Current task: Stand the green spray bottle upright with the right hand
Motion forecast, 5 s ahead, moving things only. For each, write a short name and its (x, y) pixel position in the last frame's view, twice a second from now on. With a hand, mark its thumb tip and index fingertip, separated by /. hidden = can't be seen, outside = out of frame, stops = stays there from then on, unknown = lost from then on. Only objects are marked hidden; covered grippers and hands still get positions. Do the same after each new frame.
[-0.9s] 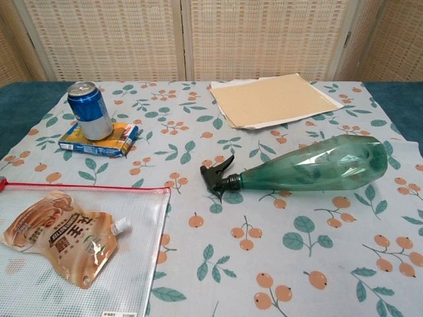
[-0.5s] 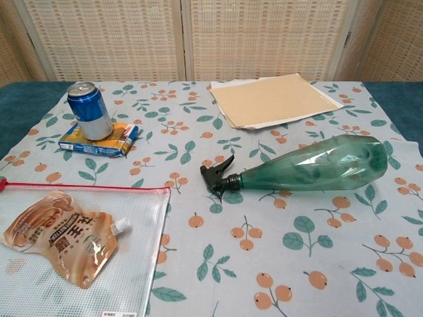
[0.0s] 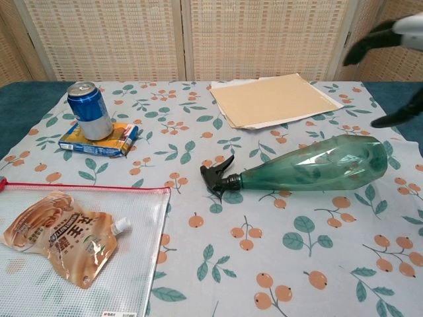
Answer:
green spray bottle: (309, 168) (309, 168) (309, 168) (309, 168) (309, 168) (309, 169) (308, 171) (301, 164) (287, 142) (276, 117) (267, 102)
right robot hand: (373, 124)/(346, 63) (293, 153)/(259, 112) (299, 174)/(268, 138) (284, 190)/(256, 156) (275, 200)/(252, 168) (270, 199)/(255, 171) (265, 197)/(259, 170) (256, 182)/(253, 154) (244, 149)/(246, 119) (237, 110)/(250, 76) (243, 80)/(263, 43)

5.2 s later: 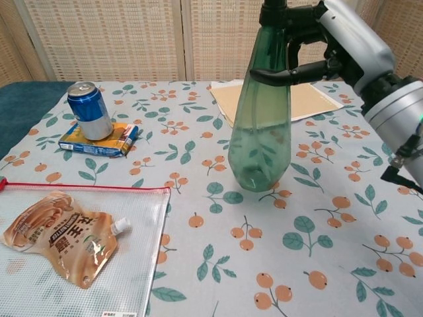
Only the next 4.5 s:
green spray bottle: (264, 103) (264, 124) (264, 129) (264, 129) (267, 129) (270, 128) stops
right robot hand: (252, 73)/(272, 35) (253, 106)/(270, 65) (254, 114)/(268, 72) (254, 121)/(252, 82) (262, 124)/(254, 81) (268, 146)/(258, 78) (280, 168)/(265, 92) (319, 181)/(294, 104) (387, 174)/(351, 98) outside

